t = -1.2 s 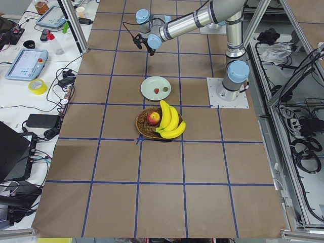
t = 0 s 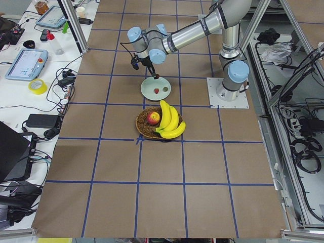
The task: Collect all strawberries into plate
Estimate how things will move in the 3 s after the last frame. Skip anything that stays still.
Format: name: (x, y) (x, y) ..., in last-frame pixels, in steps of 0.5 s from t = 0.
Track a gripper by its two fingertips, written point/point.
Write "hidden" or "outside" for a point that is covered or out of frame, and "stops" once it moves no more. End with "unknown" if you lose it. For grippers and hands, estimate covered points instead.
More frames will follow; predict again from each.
red strawberry: (156, 76) (151, 83) (147, 87) stops
robot's left gripper: (156, 79)/(155, 76) (152, 77)/(149, 70) (146, 64)/(143, 55) (146, 50)/(145, 40) (147, 46)/(149, 35) (151, 48)/(152, 38) (150, 49)/(151, 38)

